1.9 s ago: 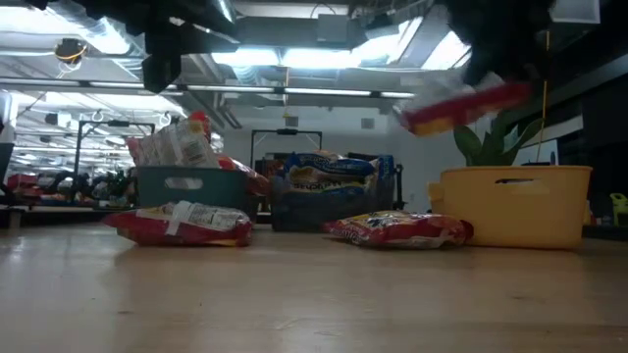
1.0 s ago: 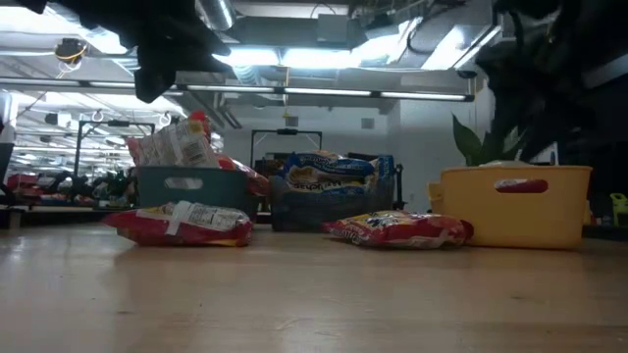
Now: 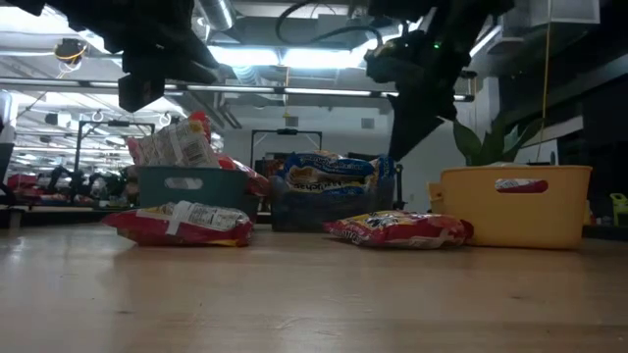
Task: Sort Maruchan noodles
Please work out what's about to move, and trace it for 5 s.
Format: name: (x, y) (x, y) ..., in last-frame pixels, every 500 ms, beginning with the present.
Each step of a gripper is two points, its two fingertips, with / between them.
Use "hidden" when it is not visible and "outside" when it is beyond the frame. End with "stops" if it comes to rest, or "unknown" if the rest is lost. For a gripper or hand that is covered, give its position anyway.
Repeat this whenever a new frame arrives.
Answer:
red ramen packet: (181, 225) (181, 225) (181, 225) (181, 225) (181, 225) (170, 226) (145, 231) (142, 237) (145, 243) (147, 250) (128, 248)
red ramen packet: (398, 229) (398, 229) (398, 229) (406, 235) (402, 239) (402, 239) (402, 239) (405, 239) (409, 239) stops
left gripper: (217, 81)/(219, 67) (212, 84)/(216, 69) (209, 89)/(214, 75) (187, 99)/(190, 81) (173, 157)/(179, 141) (159, 209)/(169, 201) (134, 213)/(147, 202) (129, 215)/(142, 202) (129, 216)/(142, 202) (129, 218)/(141, 202) (61, 143)/(72, 135)
right gripper: (390, 159)/(395, 162) (395, 184)/(401, 186) (389, 209)/(396, 211) (368, 199)/(378, 200) (340, 139)/(350, 143) (352, 63)/(361, 70) (399, 25)/(408, 30) (369, 63)/(379, 74) (319, 120)/(331, 139) (270, 176)/(284, 204) (251, 148)/(266, 186)

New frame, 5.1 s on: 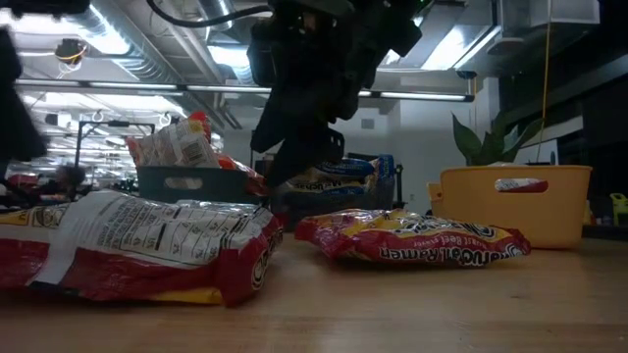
red ramen packet: (128, 248) (144, 239) (157, 233) (156, 241) (155, 244) (155, 243) (156, 243) (160, 245) (165, 246) (170, 245) (172, 245)
left gripper: (34, 160)/(47, 150) (34, 239)/(53, 222) (34, 302)/(56, 279) (30, 302)/(54, 277) (27, 302)/(52, 277) (27, 302)/(52, 277) (36, 301)/(59, 276) (51, 298)/(72, 273) (59, 297)/(80, 273) (64, 298)/(85, 273) (68, 298)/(88, 274)
right gripper: (251, 148)/(266, 186) (330, 165)/(346, 180) (375, 175)/(390, 177) (285, 153)/(295, 183) (224, 142)/(229, 184) (209, 162)/(223, 191) (213, 188)/(240, 206) (208, 203)/(242, 215) (248, 184)/(271, 193) (300, 158)/(310, 164) (307, 146)/(312, 150)

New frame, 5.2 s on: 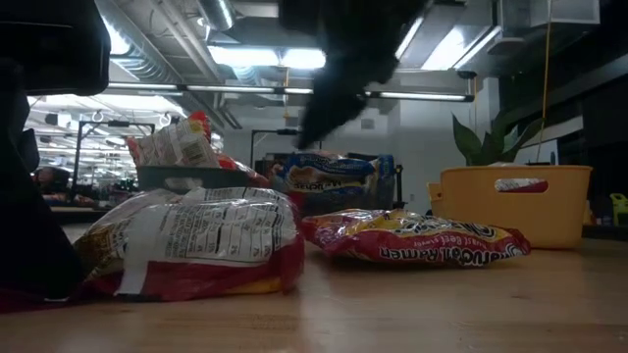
red ramen packet: (173, 245) (181, 244) (182, 243) (188, 236) (199, 213) (297, 169) (429, 129) (458, 152) (461, 134) (486, 147) (478, 153)
yellow plastic basket: (511, 207) (511, 207) (511, 207) (511, 207) (511, 207) (511, 207) (510, 203) (509, 192) (517, 207) stops
left gripper: (69, 298)/(88, 274) (83, 298)/(100, 275) (84, 298)/(100, 275) (83, 288)/(99, 265) (79, 236)/(96, 218) outside outside outside outside (210, 31)/(216, 11) (210, 32)/(217, 12)
right gripper: (297, 145)/(303, 149) (257, 120)/(252, 165) (245, 174)/(271, 198) (259, 183)/(299, 210) (228, 170)/(282, 190) (303, 143)/(344, 154) (427, 121)/(442, 125) (455, 146)/(468, 150) (461, 132)/(475, 134) (489, 148)/(498, 147) (480, 157)/(491, 156)

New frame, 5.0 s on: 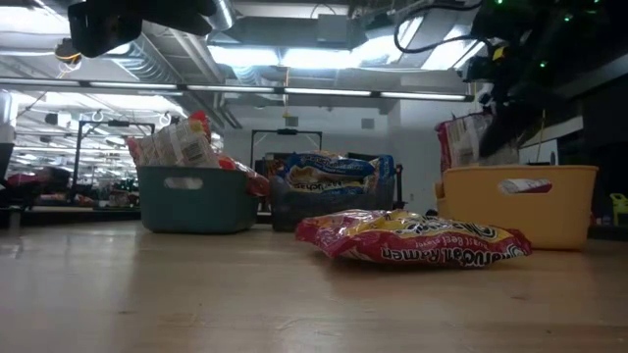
red ramen packet: (478, 153) (482, 167) (481, 175) (481, 173) (481, 173) (481, 173) (481, 173) (481, 173) (481, 173) hidden hidden
red ramen packet: (414, 238) (414, 238) (414, 238) (414, 238) (414, 238) (413, 238) (407, 237) (398, 234) (388, 232) (384, 222) (417, 189)
left gripper: (210, 32)/(217, 12) (209, 35)/(215, 14) (205, 39)/(211, 18) (218, 53)/(224, 33) (293, 124)/(306, 107) (341, 200)/(356, 187) (332, 254)/(350, 242) (314, 259)/(335, 247) (305, 260)/(327, 247) (290, 258)/(309, 245) (279, 253)/(292, 240)
right gripper: (480, 157)/(491, 156) (482, 165)/(491, 161) (465, 150)/(466, 134) (425, 88)/(439, 86) (452, 74)/(473, 102) (466, 92)/(496, 138) (458, 143)/(489, 189) (451, 182)/(482, 220) (412, 212)/(457, 232) (366, 209)/(406, 213) (407, 189)/(436, 176)

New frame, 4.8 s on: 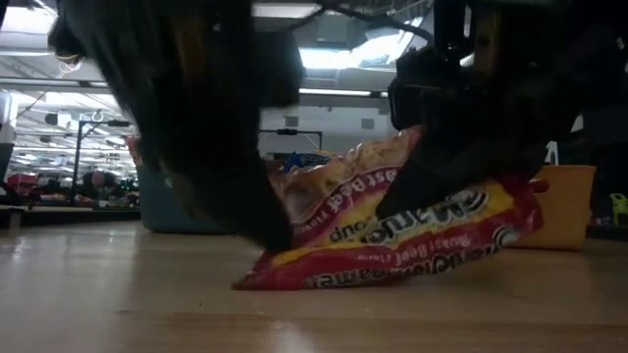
red ramen packet: (392, 215) (455, 150) (511, 107) (520, 128) (518, 142) (510, 162) (497, 169) (490, 171) stops
left gripper: (279, 253)/(292, 240) outside outside outside outside outside outside outside outside outside (88, 33)/(96, 0)
right gripper: (378, 215)/(412, 201) (452, 150)/(471, 139) (520, 105)/(524, 97) (534, 125)/(532, 116) (535, 141)/(527, 132) (521, 145)/(477, 134) (462, 88)/(444, 78) outside outside (507, 10)/(520, 18) (493, 41)/(489, 63)

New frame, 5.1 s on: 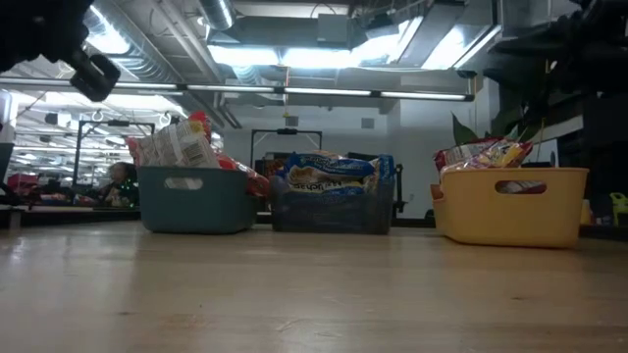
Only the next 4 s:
right gripper: (491, 47)/(483, 72) (487, 84)/(479, 107) stops

